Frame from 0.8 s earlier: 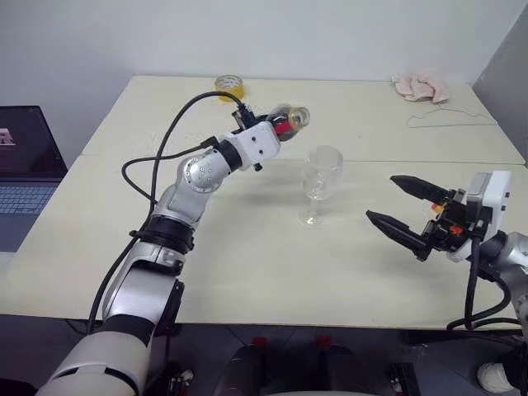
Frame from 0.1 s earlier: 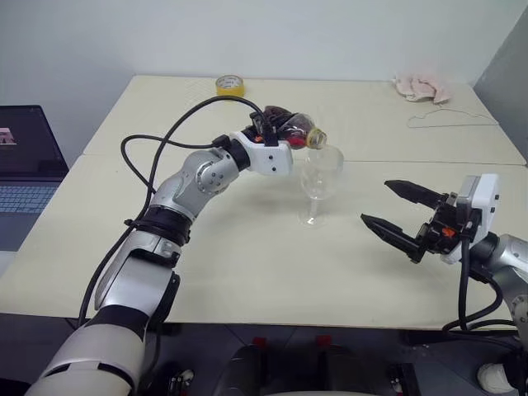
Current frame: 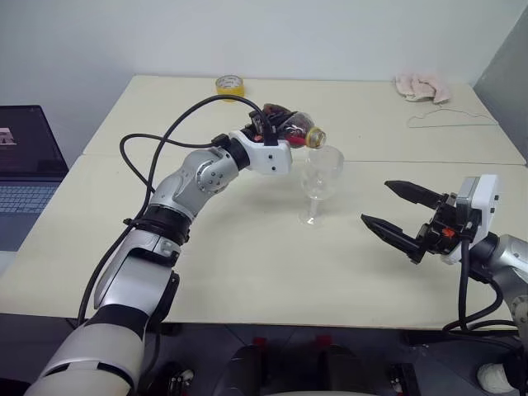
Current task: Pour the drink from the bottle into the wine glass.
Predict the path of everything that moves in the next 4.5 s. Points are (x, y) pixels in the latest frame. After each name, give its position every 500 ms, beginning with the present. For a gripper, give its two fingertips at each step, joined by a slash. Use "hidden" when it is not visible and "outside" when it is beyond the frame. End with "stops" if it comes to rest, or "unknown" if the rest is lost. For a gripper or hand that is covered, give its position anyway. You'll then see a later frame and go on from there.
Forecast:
plastic bottle of dark drink with red label: (289, 125) (288, 117) (287, 112) (292, 111) (285, 108) (272, 104) (219, 133) (173, 173) (170, 179) (173, 179)
left gripper: (294, 112)/(285, 134) (293, 103)/(283, 126) (293, 99)/(282, 121) (297, 97)/(287, 120) (285, 97)/(284, 119) (263, 100)/(275, 118) (207, 134)/(229, 138) (162, 172)/(188, 168) (154, 181)/(189, 178) (145, 208)/(183, 208)
right gripper: (384, 182)/(361, 216) (383, 186)/(360, 219) (381, 187)/(358, 219) (380, 184)/(357, 217) (380, 184)/(356, 217) (379, 184)/(356, 217) (372, 181)/(350, 217) (358, 172)/(341, 214) (354, 167)/(339, 210) (356, 169)/(343, 209)

